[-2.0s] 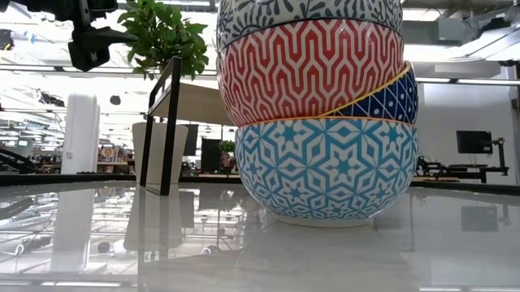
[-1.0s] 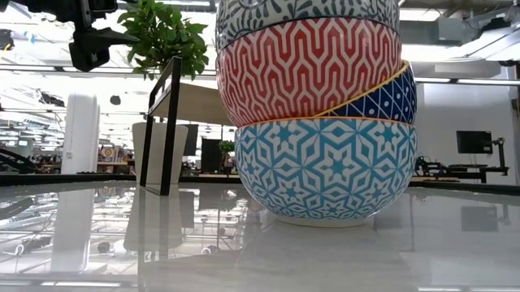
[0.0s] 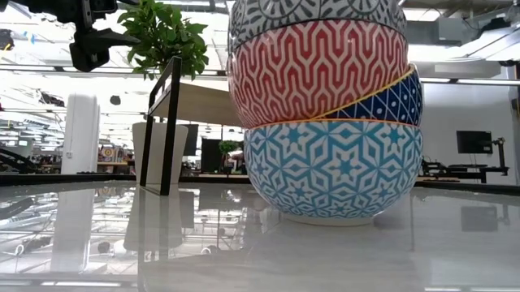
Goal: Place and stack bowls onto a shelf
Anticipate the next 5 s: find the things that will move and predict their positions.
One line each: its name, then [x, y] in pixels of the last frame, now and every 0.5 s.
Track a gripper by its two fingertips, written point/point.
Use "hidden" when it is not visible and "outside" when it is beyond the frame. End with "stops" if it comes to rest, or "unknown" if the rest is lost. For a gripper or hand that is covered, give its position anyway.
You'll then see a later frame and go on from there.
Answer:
gray floral bowl: [318, 26] [313, 2] hidden [230, 34] [223, 63] [220, 75] stops
robot's left gripper: [140, 41]/[139, 7] [140, 42]/[140, 7] [141, 43]/[141, 9] [142, 50]/[144, 19] [139, 57]/[142, 27] [139, 58]/[143, 28] [138, 59]/[142, 30] [137, 58]/[140, 29] [135, 62]/[139, 33] [132, 67]/[136, 39] [132, 67]/[136, 38]
robot's right gripper: [298, 90]/[297, 91] [283, 37]/[282, 40] [237, 3]/[238, 5] [244, 47]/[245, 48] [237, 90]/[238, 91] [235, 91]/[244, 98] [241, 29]/[251, 42] [308, 4]/[313, 17] [270, 63]/[261, 71] [279, 88]/[260, 94] [288, 125]/[273, 126]

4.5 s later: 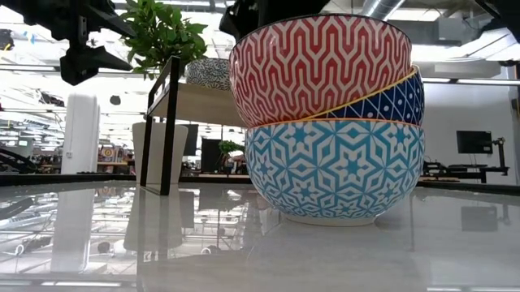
red patterned bowl: [321, 75] [319, 81] [317, 87] hidden hidden hidden [218, 30] [223, 55] [221, 57] [221, 64] [223, 68]
navy dotted bowl: [342, 130] [347, 129] [351, 127] [345, 118] [342, 112] stops
robot's left gripper: [132, 67]/[136, 39] [132, 67]/[136, 38] [132, 67]/[136, 38] [132, 67]/[136, 38] [132, 67]/[137, 39] [132, 71]/[137, 43] [132, 73]/[138, 46] stops
robot's right gripper: [279, 88]/[260, 94] [288, 125]/[273, 126] [285, 115]/[282, 116] [278, 56]/[276, 58] outside [238, 4]/[239, 6] [233, 52]/[235, 54] [237, 79]/[239, 80] [236, 78]/[239, 81] [231, 65]/[238, 72] [234, 54]/[240, 62]

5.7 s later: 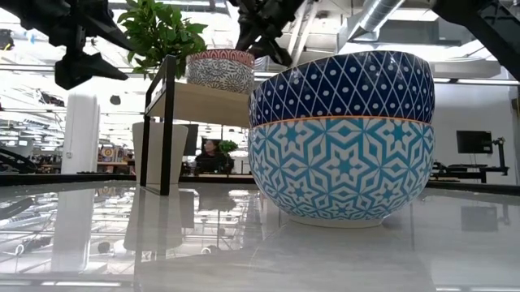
navy dotted bowl: [342, 112] [342, 112] [342, 112] [342, 112] [342, 112] [342, 112] [342, 112] [342, 112] [342, 112] [348, 109] [357, 105]
light blue star-patterned bowl: [341, 170] [341, 170] [341, 170] [341, 170] [341, 170] [341, 170] [341, 170] [341, 170] [341, 170] [346, 170] [354, 168]
robot's right gripper: [234, 60]/[239, 65] [235, 61]/[239, 66] [246, 58]/[249, 62] [246, 59]/[249, 62] [246, 59]/[249, 61] [246, 58]/[248, 61] [255, 12]/[257, 16] [313, 1]/[317, 20] [353, 104]/[356, 107] [353, 92]/[360, 107] [370, 126]/[374, 133]

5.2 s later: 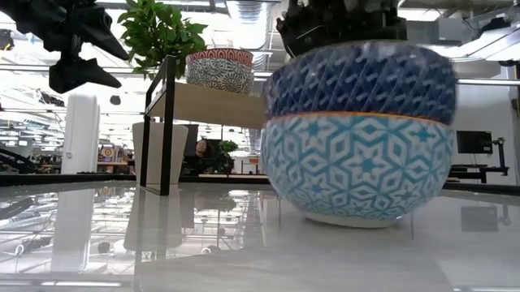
navy dotted bowl: [361, 103] [350, 89] [336, 41] [329, 23] hidden [229, 17] [227, 34] [226, 45] [225, 47] stops
robot's right gripper: [374, 131]/[374, 131] [367, 116]/[367, 117] [351, 78]/[352, 78] [327, 12]/[327, 13] outside [250, 26]/[251, 26] [248, 52]/[249, 53] [247, 51]/[251, 55] [269, 21]/[273, 27] [352, 46]/[351, 57] [349, 144]/[350, 151]

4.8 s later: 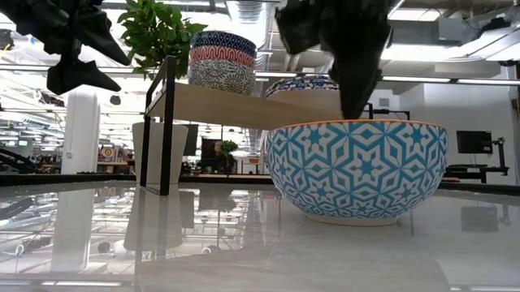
light blue star-patterned bowl: [357, 170] [357, 170] [361, 138] hidden hidden [235, 11] [229, 23] [227, 33] [226, 41] stops
robot's left gripper: [121, 88]/[130, 65] [117, 91]/[126, 68] [117, 91]/[125, 69] [115, 94]/[124, 72] [115, 93]/[124, 71] [114, 95]/[124, 73] [114, 96]/[123, 75] [114, 96]/[123, 75] [122, 88]/[131, 67] outside [112, 13]/outside
robot's right gripper: [356, 119]/[356, 127] [359, 173]/[361, 178] [362, 173]/[362, 174] outside outside [248, 28]/[249, 30] [246, 47]/[247, 48] [246, 46]/[252, 53] [246, 21]/[250, 29] outside outside

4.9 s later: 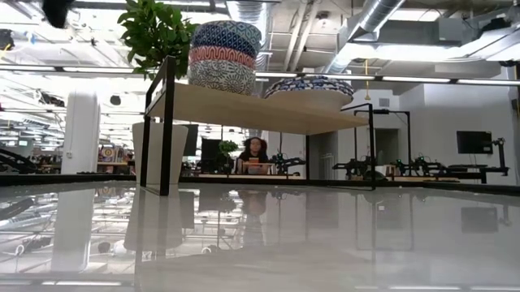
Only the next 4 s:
robot's left gripper: outside [129, 55]/[114, 25] [127, 77]/[110, 51] stops
robot's right gripper: outside outside [407, 35]/[401, 44] [402, 64]/[398, 71] [408, 109]/[404, 113] [410, 119]/[406, 121] stops

